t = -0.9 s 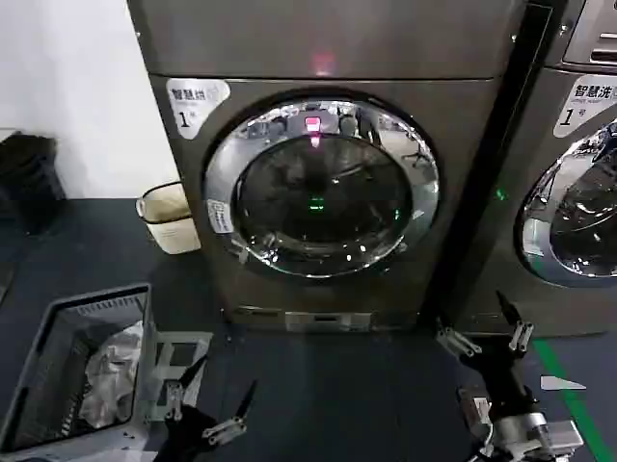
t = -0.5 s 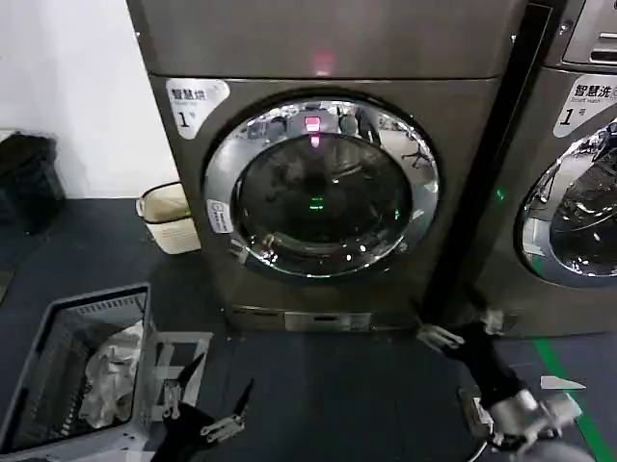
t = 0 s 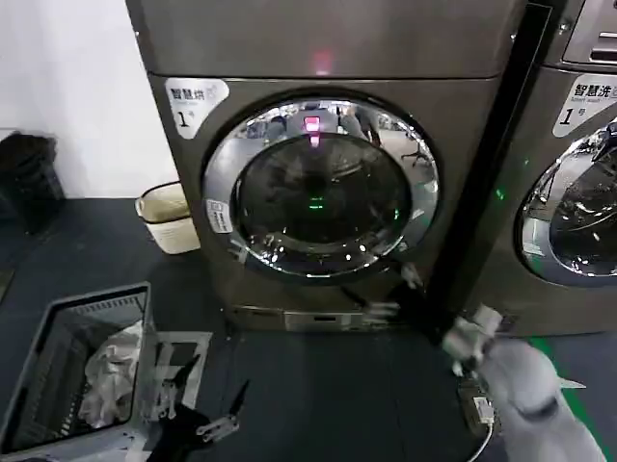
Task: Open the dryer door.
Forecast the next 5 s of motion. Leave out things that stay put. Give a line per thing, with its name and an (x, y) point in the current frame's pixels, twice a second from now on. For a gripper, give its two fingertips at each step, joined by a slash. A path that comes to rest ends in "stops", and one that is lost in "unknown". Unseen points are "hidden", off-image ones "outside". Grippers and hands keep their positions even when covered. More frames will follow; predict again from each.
round chrome and glass dryer door: (321, 188) (321, 188) (321, 188) (321, 188) (319, 195) (318, 209) (325, 231) (336, 251) (345, 264) (377, 279) (449, 301)
left gripper: (200, 354)/(248, 380) (201, 357)/(249, 382) (201, 359)/(248, 384) (200, 361)/(247, 385) (173, 345)/(220, 359) (166, 313)/(209, 325) (178, 282)/(214, 296) (221, 268)/(250, 292) (274, 264)/(299, 298) (326, 270)/(349, 310) (386, 287)/(409, 332)
right gripper: (341, 289)/(379, 256) (279, 274)/(311, 239) (231, 256)/(259, 224) (211, 250)/(238, 218) (209, 275)/(234, 240) (212, 314)/(237, 265) (239, 364)/(255, 298) (315, 378)/(318, 310) (429, 337)/(434, 289) (512, 288)/(530, 263) outside

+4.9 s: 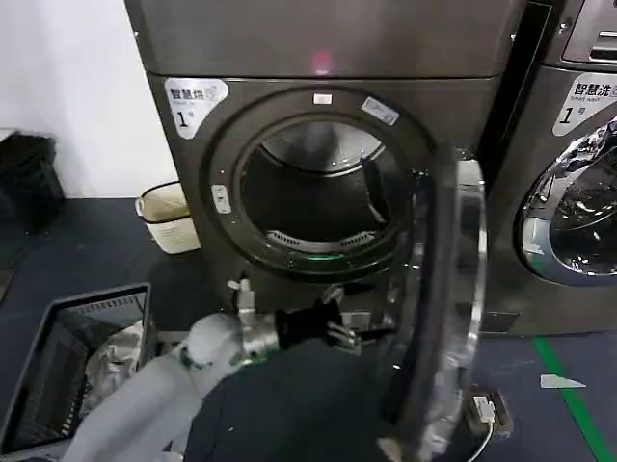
round chrome and glass dryer door: (436, 301) (500, 301) (534, 282) (542, 256) (543, 246) stops
left gripper: (374, 286)/(396, 330) (435, 291)/(462, 340) (481, 280)/(509, 328) (504, 262)/(534, 307) (503, 254)/(534, 299) (491, 250)/(522, 295) (432, 263)/(457, 313) (320, 302)/(335, 355) (211, 331)/(211, 383) (153, 336)/(141, 389) (121, 336)/(104, 389)

